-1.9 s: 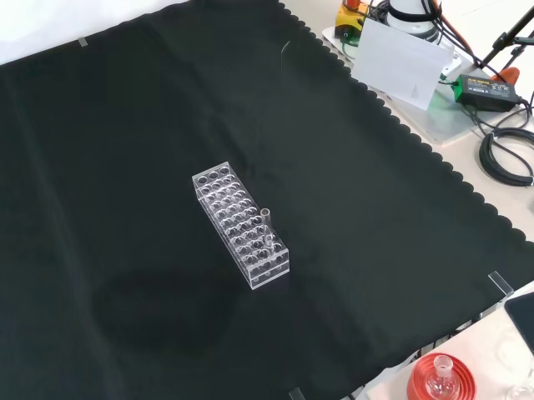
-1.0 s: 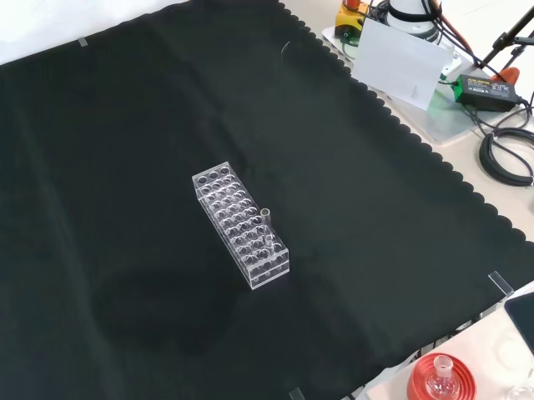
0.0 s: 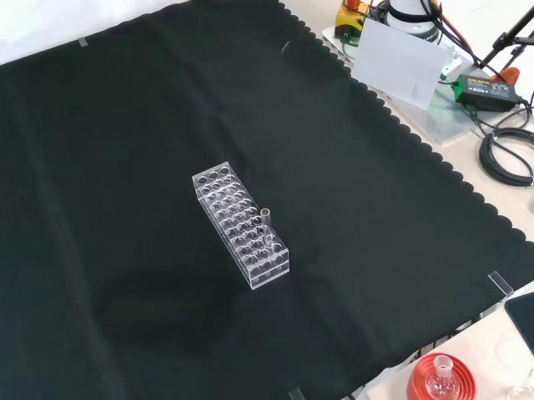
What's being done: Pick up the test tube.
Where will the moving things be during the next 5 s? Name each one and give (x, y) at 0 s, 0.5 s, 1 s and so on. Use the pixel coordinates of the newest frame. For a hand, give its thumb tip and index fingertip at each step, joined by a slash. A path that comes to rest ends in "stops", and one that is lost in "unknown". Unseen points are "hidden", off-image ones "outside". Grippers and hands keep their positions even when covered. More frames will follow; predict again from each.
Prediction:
white five-fingered robot hand: outside (254, 9)/(189, 0) (254, 42)/(189, 37) (250, 75)/(183, 77) (251, 109)/(184, 119) (257, 143)/(192, 160) (270, 174)/(207, 196) (281, 189)/(223, 214) (290, 197)/(237, 222) (294, 204)/(249, 227) (291, 212)/(250, 232)

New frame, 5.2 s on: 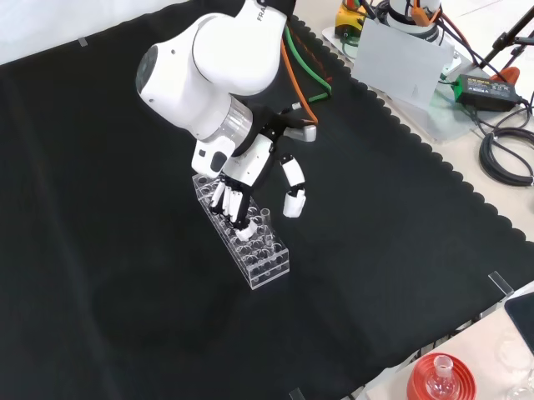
clear glass test tube: (268, 236) (268, 236) (268, 236) (269, 237) (269, 236) (269, 235) (268, 232) (266, 229) (265, 225) (266, 223) (267, 221)
white five-fingered robot hand: (290, 215)/(249, 235) (285, 217)/(251, 231) (284, 219)/(254, 230) (282, 220)/(257, 230) (280, 221)/(259, 228) (279, 221)/(261, 226) (276, 219)/(260, 224) (274, 217)/(258, 221) (272, 213)/(256, 217) (272, 210)/(256, 214) (274, 208)/(257, 212)

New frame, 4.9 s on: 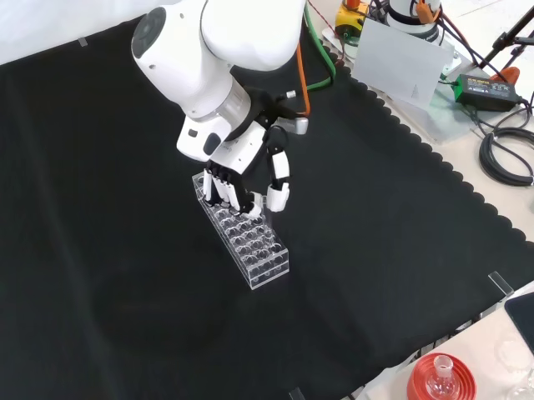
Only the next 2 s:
clear glass test tube: (267, 222) (266, 216) (264, 211) (264, 200) (264, 189)
white five-fingered robot hand: (274, 209)/(257, 213) (273, 202)/(255, 207) (272, 197)/(255, 201) (273, 185)/(255, 189) (274, 173)/(255, 177)

